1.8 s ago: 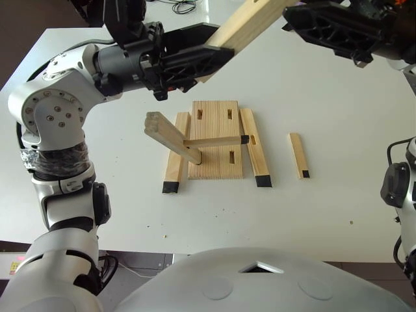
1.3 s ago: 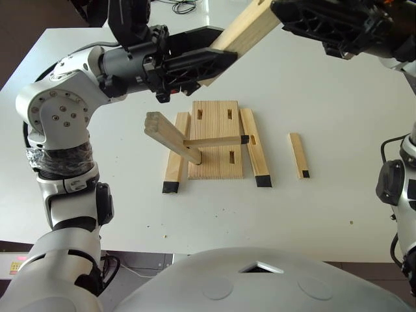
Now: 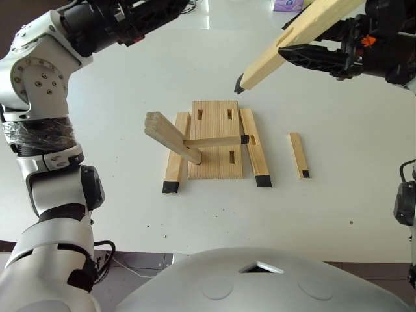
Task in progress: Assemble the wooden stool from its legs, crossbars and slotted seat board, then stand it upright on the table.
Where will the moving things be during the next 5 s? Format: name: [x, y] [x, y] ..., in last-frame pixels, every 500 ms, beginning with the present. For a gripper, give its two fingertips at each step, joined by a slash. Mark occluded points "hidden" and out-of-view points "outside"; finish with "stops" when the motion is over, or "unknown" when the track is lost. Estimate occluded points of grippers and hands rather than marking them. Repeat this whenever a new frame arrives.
slotted wooden seat board: [215, 140] [215, 140] [215, 140] [215, 140] [215, 140] [215, 144] [215, 148] stops
wooden leg with pale end: [173, 138] [173, 138] [173, 138] [173, 138] [173, 139] [172, 141] [171, 143] [170, 145] [171, 146] [171, 148] [173, 149]
wooden crossbar with black tips: [216, 142] [216, 142] [216, 142] [216, 142] [216, 142] [216, 146] [215, 149] [215, 152] stops
wooden leg with black tip: [300, 34] [293, 87] [285, 131] [279, 139] [274, 145] [272, 145] stops
left gripper: [176, 0]/[191, 1] [155, 54]/[166, 70] [142, 100]/[149, 127] [158, 113]/[165, 143] [171, 124]/[179, 157] [177, 129]/[184, 159] [182, 133]/[189, 162] [187, 137]/[194, 165] [188, 138]/[195, 166] [190, 141]/[196, 169] [192, 146]/[198, 174]
right gripper: [286, 31]/[278, 50] [276, 83]/[269, 103] [267, 126]/[261, 146] [262, 133]/[256, 153] [258, 138]/[253, 159] [256, 140]/[252, 160] [255, 141]/[252, 162] [254, 142]/[252, 163] [254, 141]/[252, 162] stops

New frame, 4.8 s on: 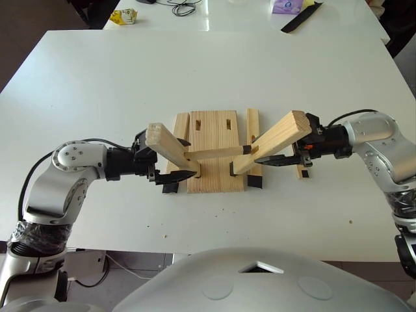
slotted wooden seat board: [214, 151] [215, 150] [215, 147] [215, 143] [215, 139] [215, 137] [214, 137] [213, 136] stops
wooden leg with pale end: [172, 150] [174, 148] [174, 147] [175, 141] [175, 131] [174, 129] [172, 134] [171, 133] [170, 132] [168, 132] [165, 133]
wooden crossbar with black tips: [218, 153] [218, 151] [219, 148] [219, 143] [218, 137] [217, 134] [215, 136] [214, 136] [213, 135] [211, 135] [208, 136]
wooden leg with black tip: [272, 142] [272, 141] [270, 138] [269, 135] [268, 132] [266, 130] [265, 131] [264, 130] [262, 130] [260, 130] [258, 132]
left gripper: [191, 144]/[197, 173] [193, 148]/[200, 176] [194, 147]/[199, 176] [194, 139]/[199, 169] [193, 125]/[200, 154] [191, 110]/[198, 147] [185, 76]/[190, 112] [191, 47]/[198, 76] [198, 18]/[206, 40] [205, 6]/[214, 33] [214, 20]/[221, 69]
right gripper: [255, 140]/[254, 161] [255, 138]/[254, 159] [254, 136]/[253, 156] [253, 132]/[252, 153] [252, 129]/[250, 149] [250, 127]/[249, 148] [249, 127]/[248, 147] [248, 127]/[247, 147] [246, 126]/[245, 147] [244, 127]/[244, 147] [241, 129]/[242, 149]

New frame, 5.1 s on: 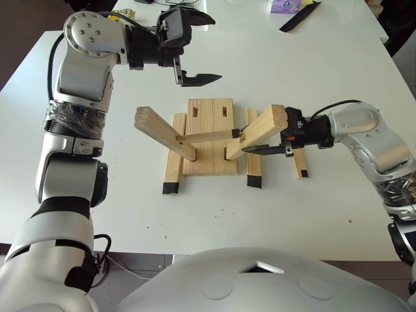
slotted wooden seat board: [210, 136] [210, 140] [211, 144] [211, 148] [207, 148] stops
wooden leg with pale end: [164, 133] [165, 140] [165, 146] [165, 153] [160, 154] stops
wooden crossbar with black tips: [208, 136] [209, 141] [210, 146] [211, 151] [206, 153] stops
wooden leg with black tip: [257, 132] [258, 135] [259, 138] [260, 142] [252, 141] stops
left gripper: [216, 23]/[222, 77] [221, 47]/[224, 98] [227, 72]/[225, 119] [233, 96]/[227, 140] [234, 98]/[230, 142] [232, 89]/[228, 136] [231, 87]/[227, 135] [233, 100]/[227, 146] [233, 109]/[226, 153] [234, 108]/[228, 152] [236, 101]/[232, 145]
right gripper: [240, 129]/[241, 150] [241, 133]/[242, 153] [242, 136]/[243, 157] [242, 140]/[244, 161] [235, 139]/[238, 159] stops

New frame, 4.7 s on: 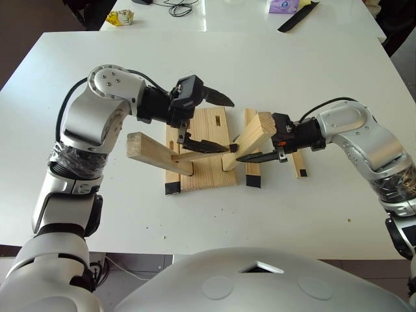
slotted wooden seat board: [206, 148] [206, 148] [206, 148] [206, 148] [206, 148] [205, 150] [204, 151] [206, 151] [214, 139] [217, 131] [219, 127]
wooden leg with pale end: [159, 154] [159, 154] [158, 155] [158, 155] [156, 155] [155, 156] [154, 158] [157, 157] [167, 135] [172, 121] [175, 117]
wooden crossbar with black tips: [205, 153] [204, 153] [204, 154] [203, 155] [202, 155] [201, 157] [200, 159] [203, 159] [210, 141] [212, 130] [214, 126]
wooden leg with black tip: [250, 141] [249, 142] [249, 142] [248, 143] [246, 143] [245, 146] [244, 148] [247, 149] [251, 134] [252, 123] [253, 120]
left gripper: [235, 106]/[229, 150] [236, 100]/[232, 145] [235, 104]/[230, 148] [233, 106]/[229, 150] [232, 106]/[229, 151] [196, 89]/[203, 133] [151, 68]/[172, 110] [130, 71]/[161, 109] [123, 88]/[158, 117] [114, 83]/[153, 112] [127, 83]/[165, 113]
right gripper: [234, 140]/[236, 160] [233, 140]/[235, 160] [233, 141]/[235, 161] [233, 141]/[235, 161] [231, 142]/[233, 162] [230, 144]/[231, 164] [230, 146]/[231, 166] [233, 147]/[233, 167] [239, 132]/[238, 152] [241, 122]/[238, 141] [243, 119]/[240, 137]

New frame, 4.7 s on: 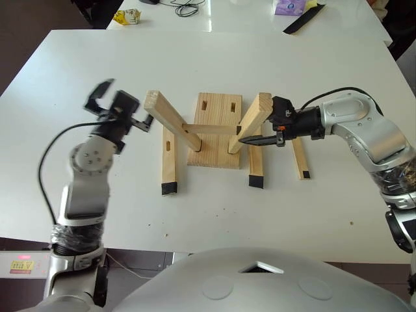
slotted wooden seat board: [217, 130] [220, 126] [222, 123] [222, 123] [222, 123] [222, 123] [222, 123] [222, 123] [224, 122] stops
wooden leg with pale end: [172, 121] [177, 114] [180, 108] [179, 107] [179, 107] [179, 107] [180, 107] [180, 107] [184, 108] [190, 110] [189, 110]
wooden crossbar with black tips: [212, 129] [215, 123] [217, 119] [217, 118] [216, 118] [216, 118] [218, 118] [217, 118] [222, 118] [227, 118] [226, 120]
wooden leg with black tip: [252, 123] [254, 118] [255, 115] [255, 114] [255, 114] [255, 114] [256, 114] [256, 114] [261, 113] [267, 111] [266, 113]
wooden leg with black tip: [168, 155] [168, 155] [168, 155] [168, 155] [168, 155] [160, 156] [150, 153] [146, 152] stops
wooden leg with black tip: [255, 148] [255, 148] [255, 148] [255, 148] [255, 148] [258, 146] [281, 147] [288, 146] stops
left gripper: [114, 79]/[155, 111] [136, 85]/[172, 115] [149, 86]/[181, 116] [151, 89]/[182, 118] [159, 110]/[185, 135] [160, 117]/[182, 143] [149, 114]/[171, 140] [149, 106]/[173, 131] [170, 117]/[192, 144] [196, 133]/[215, 162] [187, 124]/[210, 150]
right gripper: [241, 122]/[238, 140] [244, 117]/[241, 135] [249, 120]/[246, 139] [255, 132]/[253, 152] [251, 134]/[247, 156] [252, 135]/[247, 157] [277, 136]/[271, 157] [295, 102]/[281, 121] [295, 82]/[278, 97] [291, 67]/[273, 80] [254, 90]/[242, 105]

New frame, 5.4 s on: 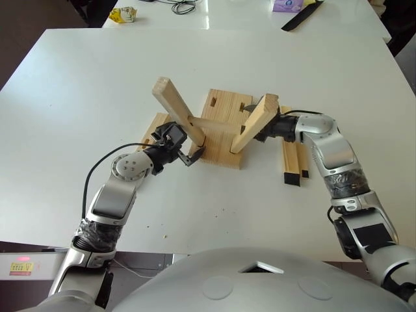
slotted wooden seat board: [224, 128] [228, 135] [229, 137] [229, 137] [229, 137] [217, 139] [213, 137] [211, 137] [207, 139] [209, 145] [214, 151]
wooden leg with pale end: [179, 111] [178, 96] [178, 90] [178, 90] [178, 90] [174, 83] [175, 77] [176, 74] [176, 73] [175, 77] [174, 84]
wooden crossbar with black tips: [217, 125] [200, 117] [193, 114] [193, 114] [193, 114] [180, 112] [177, 106] [174, 104] [170, 102] [183, 98] [208, 93]
wooden leg with black tip: [255, 123] [220, 134] [205, 138] [205, 138] [205, 138] [175, 133] [165, 126] [157, 121] [147, 118] [182, 102] [242, 82]
left gripper: [182, 122]/[205, 147] [181, 111]/[200, 139] [178, 108]/[196, 139] [188, 130]/[202, 163] [194, 148]/[206, 181] [178, 139]/[195, 169] [174, 134]/[192, 165] [172, 132]/[190, 163] [169, 131]/[188, 161] [168, 127]/[187, 156] [170, 122]/[187, 150]
right gripper: [244, 108]/[239, 127] [234, 118]/[227, 138] [253, 98]/[241, 116] [276, 79]/[261, 92] [275, 91]/[262, 106] [265, 109]/[259, 130] [272, 79]/[261, 99] [267, 81]/[256, 101] [259, 94]/[249, 114] [249, 118]/[244, 139] [243, 143]/[242, 166]

